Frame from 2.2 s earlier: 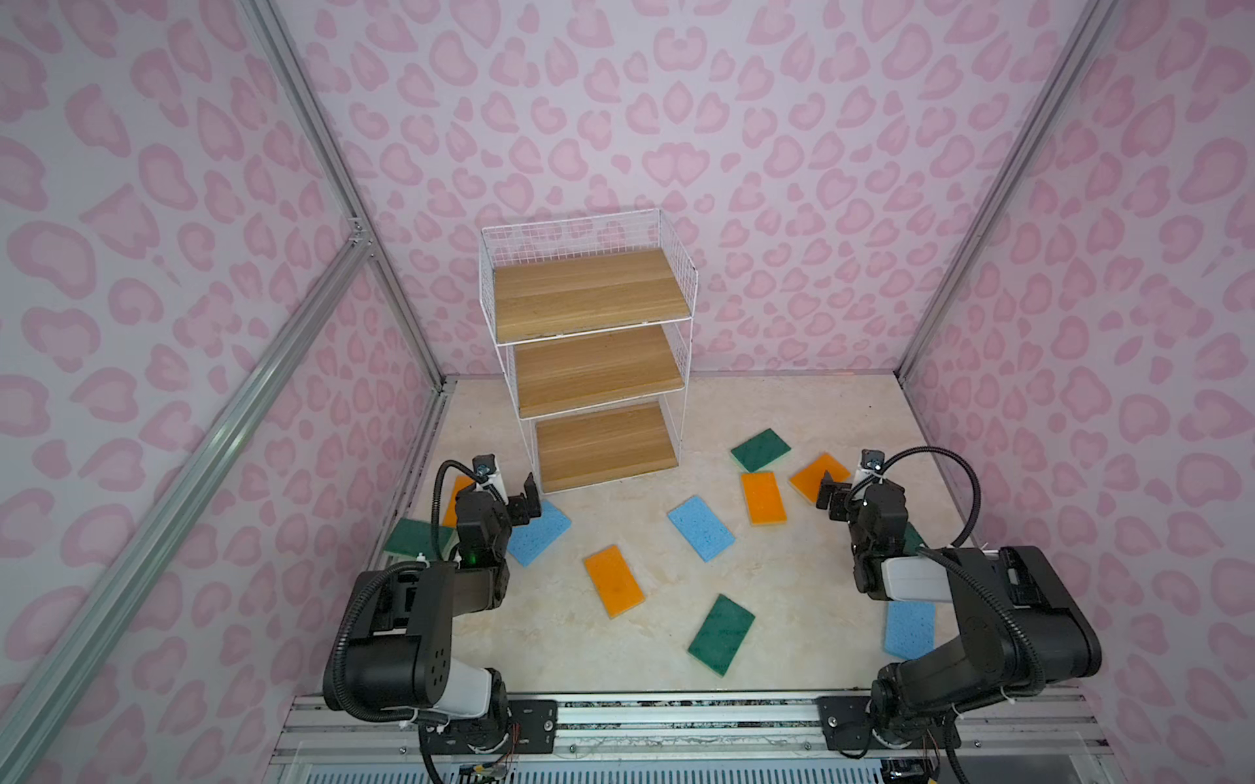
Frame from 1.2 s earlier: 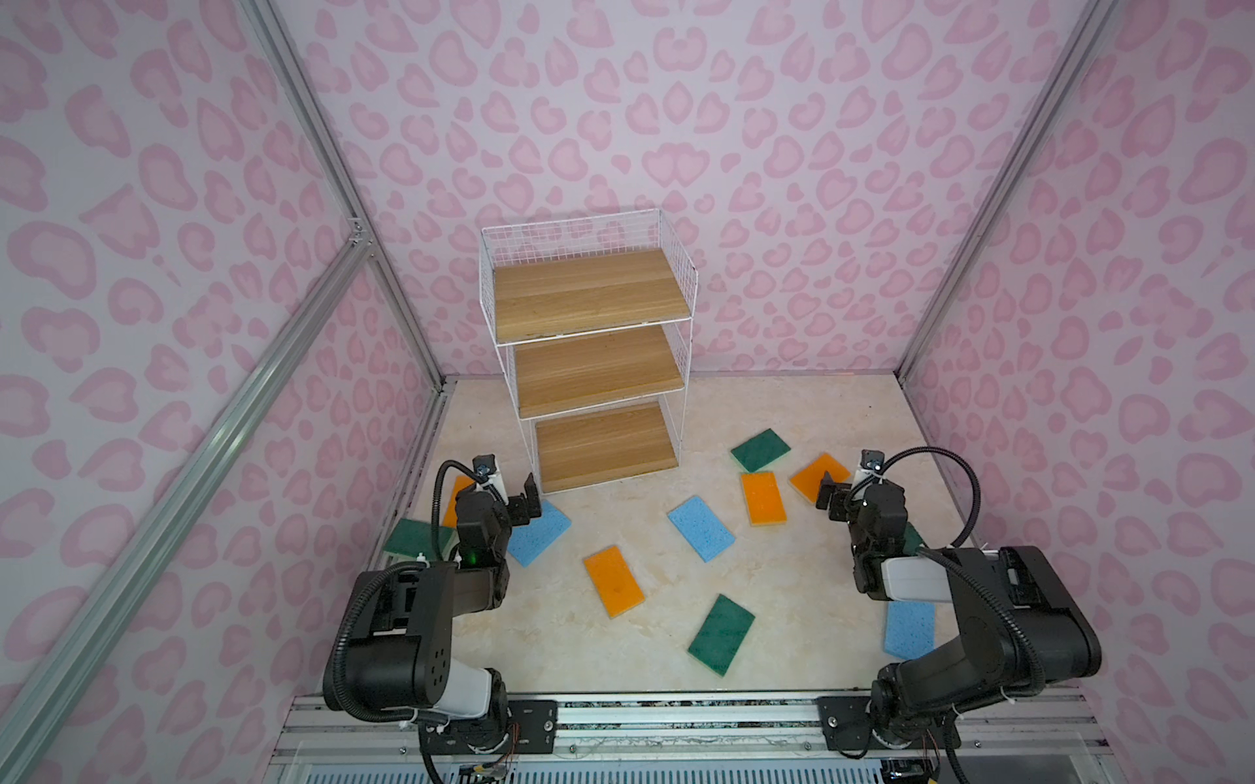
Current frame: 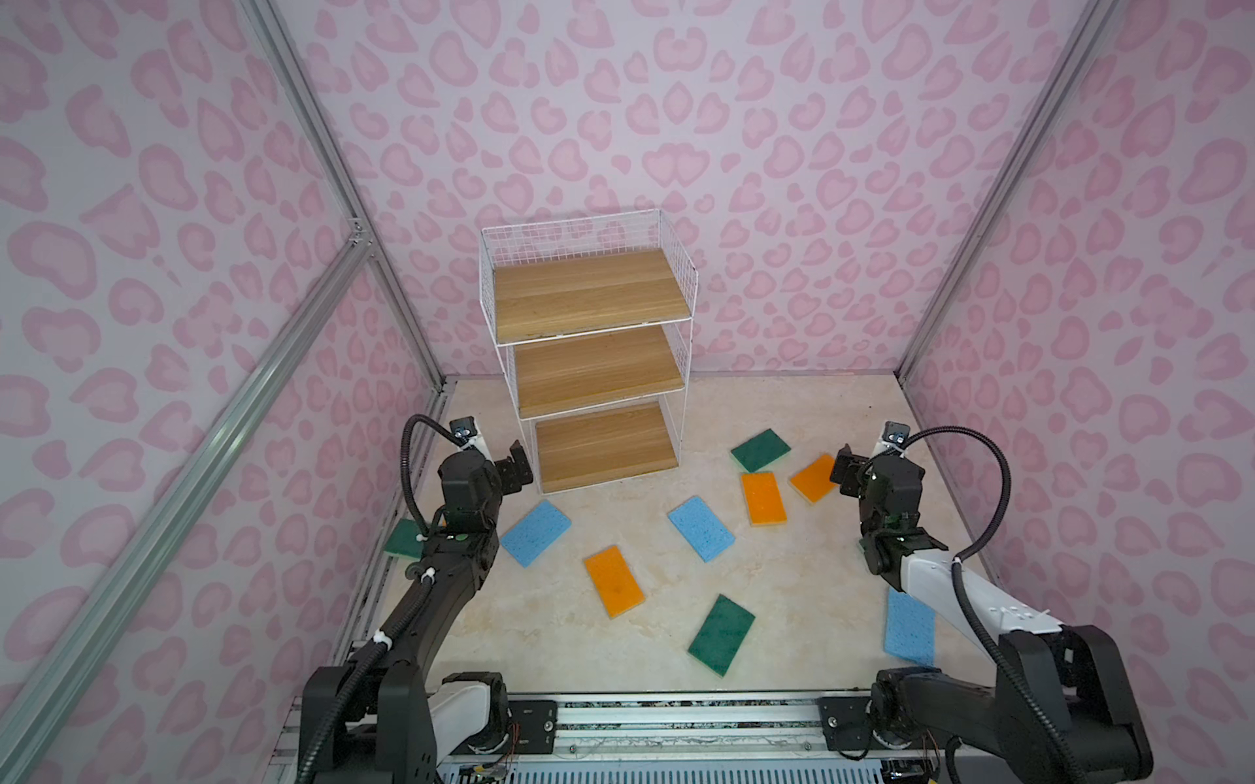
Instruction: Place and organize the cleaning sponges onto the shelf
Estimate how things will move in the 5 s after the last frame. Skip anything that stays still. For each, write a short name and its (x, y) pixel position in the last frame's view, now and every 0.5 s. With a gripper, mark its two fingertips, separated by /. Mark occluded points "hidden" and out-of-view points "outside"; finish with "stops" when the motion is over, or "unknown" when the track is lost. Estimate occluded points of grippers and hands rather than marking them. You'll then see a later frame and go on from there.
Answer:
orange sponge: (614, 580) (614, 580) (614, 580) (614, 580) (614, 580) (612, 575) (607, 546) (609, 504) (617, 487) (619, 479) (615, 474)
robot's left gripper: (469, 454)/(519, 443) (525, 505)/(565, 493) (579, 570)/(610, 560) (576, 596)/(598, 583) (584, 587)/(601, 576) (598, 576)/(599, 575) (590, 542)/(592, 541) (594, 497)/(595, 496) (604, 482)/(605, 481) (606, 480)/(607, 479) (577, 496)/(611, 471)
robot's right gripper: (847, 447)/(898, 459) (799, 453)/(842, 461) (747, 508)/(780, 512) (740, 510)/(767, 516) (744, 512)/(769, 518) (736, 515)/(761, 521) (695, 523)/(717, 526) (659, 515)/(674, 516) (646, 498)/(655, 500) (642, 490)/(643, 490) (643, 487)/(643, 487)

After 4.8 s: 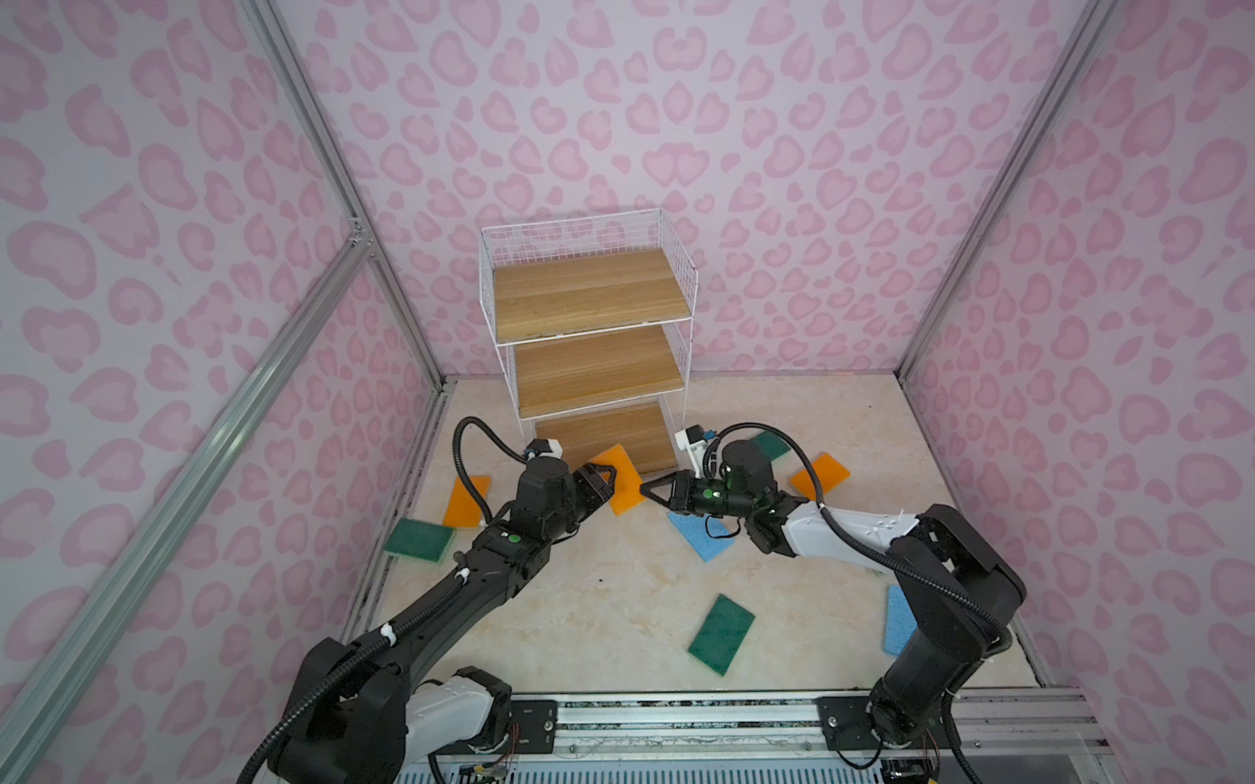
orange sponge: (618, 478) (612, 466) (590, 449) (566, 452) (555, 456) stops
robot's left gripper: (597, 485)/(615, 470) (545, 533)/(583, 505) (502, 558)/(544, 525) (487, 552)/(531, 519) (483, 550)/(529, 518) (480, 549)/(526, 517) (467, 556)/(513, 521) (454, 563)/(493, 528) (435, 531)/(475, 509) (426, 510)/(459, 489) (436, 496)/(458, 483)
robot's right gripper: (641, 489)/(642, 489) (633, 479)/(634, 479) (606, 462)/(606, 462) (577, 461)/(578, 461) (564, 468)/(564, 468) (555, 463)/(572, 476) (566, 470)/(590, 486) (581, 473)/(604, 486) (619, 471)/(635, 482) (626, 459)/(635, 470) (640, 451)/(645, 462)

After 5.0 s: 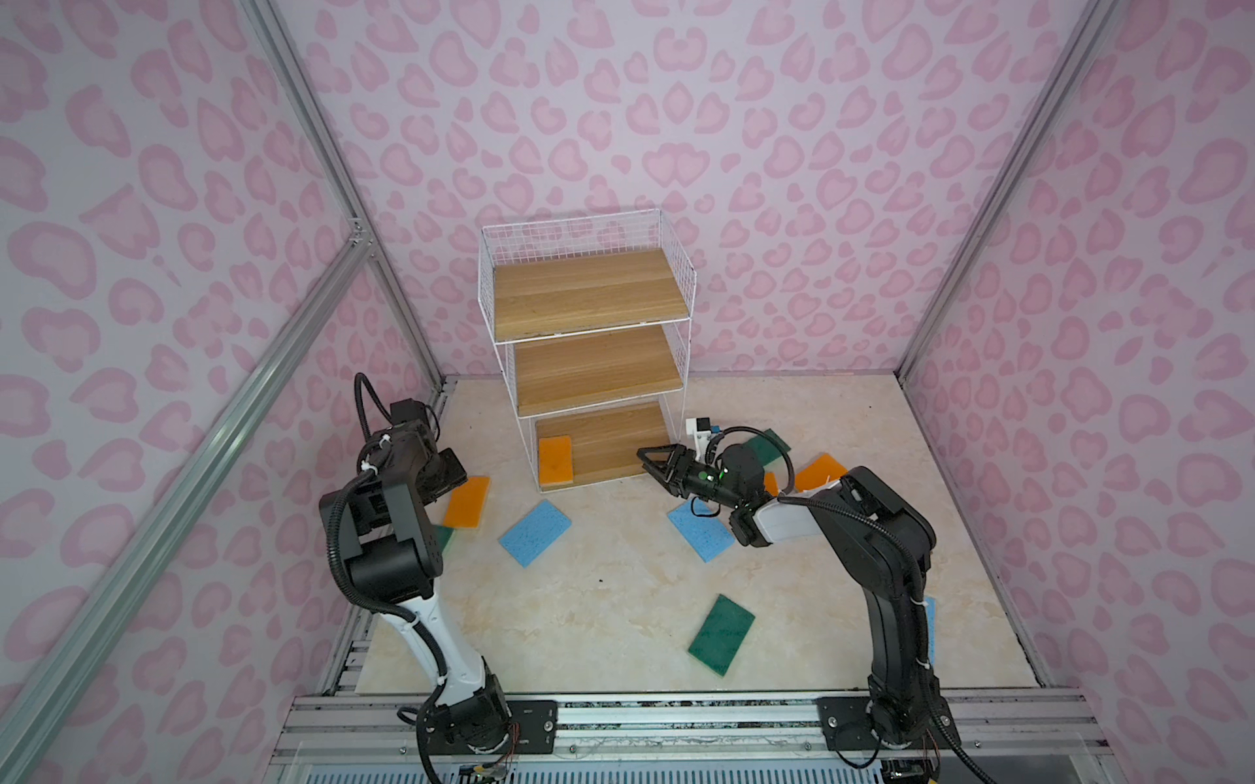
orange sponge: (467, 500) (467, 500) (472, 494) (490, 494) (518, 504) (533, 506) (538, 502) (542, 499) (545, 496) (548, 493) (562, 478)
robot's left gripper: (436, 496)/(458, 483) (450, 497)/(465, 487) (461, 491)/(462, 490) (467, 491)/(468, 490) (504, 509)/(505, 507) (519, 505)/(520, 503) (523, 498)/(523, 496) (524, 494)/(524, 493) (524, 494)/(525, 492) (518, 500)/(529, 480) (495, 519)/(528, 483)
robot's right gripper: (640, 451)/(645, 462) (639, 449)/(644, 461) (637, 451)/(642, 462) (612, 464)/(620, 471) (581, 516)/(594, 520) (558, 529)/(571, 533) (552, 521)/(565, 525) (564, 510)/(572, 513) (562, 512)/(569, 515) (566, 509)/(567, 510) (596, 492)/(597, 492)

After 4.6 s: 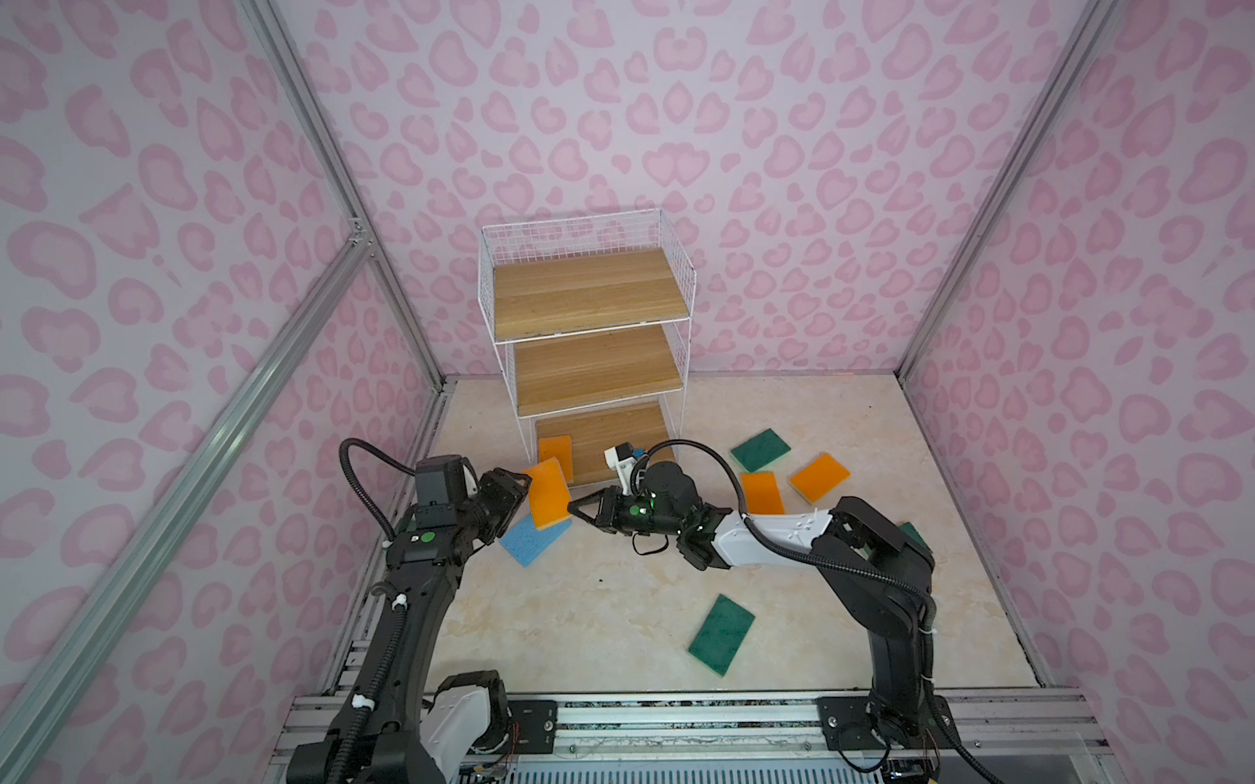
orange sponge: (549, 492) (565, 475) (581, 457) (590, 447) stops
robot's left gripper: (516, 501)/(529, 478) (493, 524)/(527, 488) (495, 540)/(535, 510) (496, 539)/(536, 510) (497, 540)/(537, 510) (497, 541)/(537, 512) (497, 541)/(537, 512) (528, 537)/(573, 520) (599, 546)/(648, 542) (633, 536)/(681, 531) (613, 528)/(661, 521)
robot's right gripper: (570, 506)/(570, 507) (599, 484)/(600, 484) (606, 463)/(607, 464) (603, 460)/(604, 461) (595, 453)/(617, 466) (609, 467)/(618, 473) (608, 464)/(612, 466) (615, 463)/(631, 471) (712, 482)/(732, 492) (782, 509)/(801, 527) (773, 511)/(788, 525)

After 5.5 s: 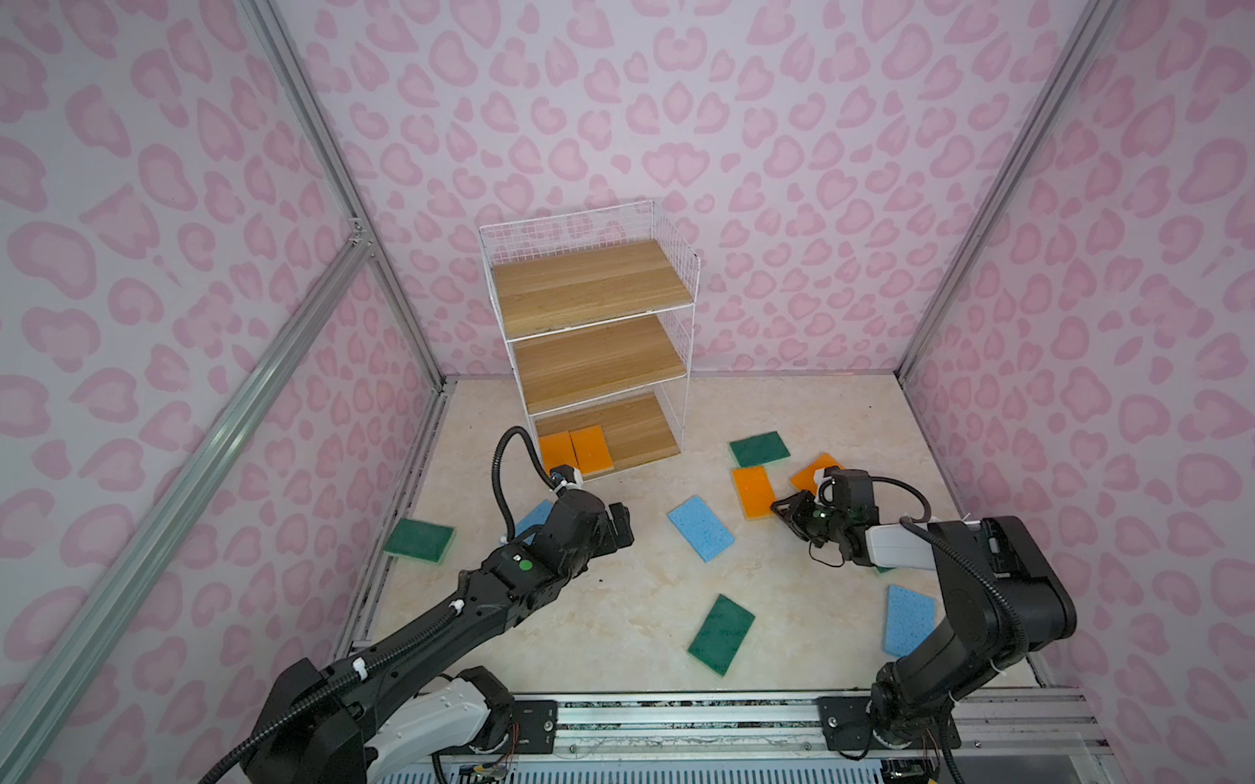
orange sponge: (755, 490) (750, 490) (728, 494) (695, 488) (673, 473) (658, 453) (642, 442) (630, 437) (628, 432) stops
robot's left gripper: (579, 524)/(627, 511) (551, 520)/(599, 504) (522, 544)/(568, 522) (517, 553)/(560, 528) (514, 556)/(555, 531) stops
robot's right gripper: (773, 508)/(780, 515) (775, 511)/(775, 511) (750, 509)/(750, 509) (716, 512)/(717, 512) (692, 488)/(692, 489) (679, 473)/(679, 473) (657, 459)/(657, 459) (644, 460)/(644, 460) (645, 457)/(646, 457) (646, 444)/(647, 444) (645, 435)/(645, 435)

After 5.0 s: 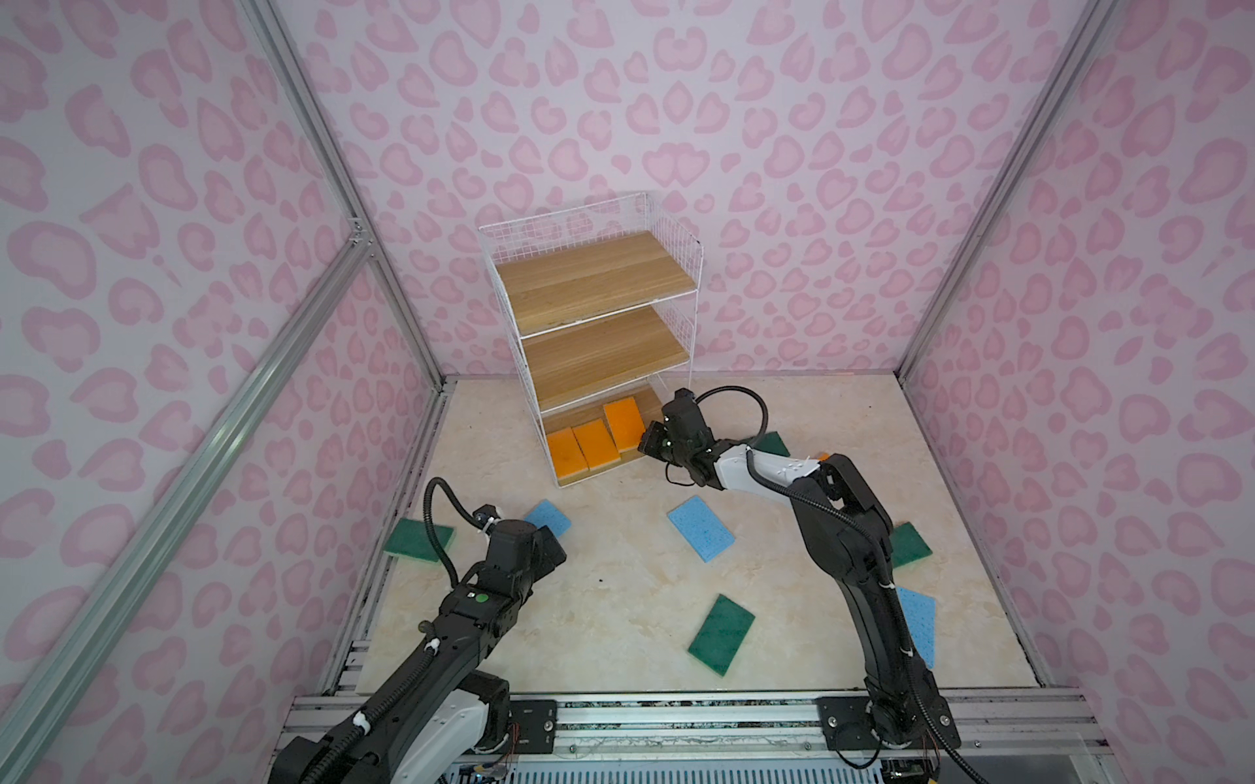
orange sponge: (820, 476) (820, 476) (820, 476) (820, 476) (820, 476) (820, 476) (820, 476) (820, 476) (790, 482) (760, 488) (730, 494)
robot's left gripper: (510, 560)/(551, 535) (510, 560)/(551, 535) (519, 556)/(562, 535) (556, 538)/(603, 528) (594, 529)/(641, 525) (607, 524)/(653, 520) (603, 531)/(648, 526) (600, 532)/(645, 527) (600, 530)/(645, 525) (608, 529)/(652, 525) (614, 522)/(642, 517)
robot's right gripper: (645, 435)/(645, 435) (637, 437)/(657, 444) (636, 438)/(665, 448) (687, 459)/(715, 471) (804, 476)/(828, 499) (841, 487)/(860, 512) (835, 489)/(854, 510) (818, 483)/(833, 499) (822, 486)/(822, 487) (797, 492)/(798, 492) (739, 501)/(740, 501)

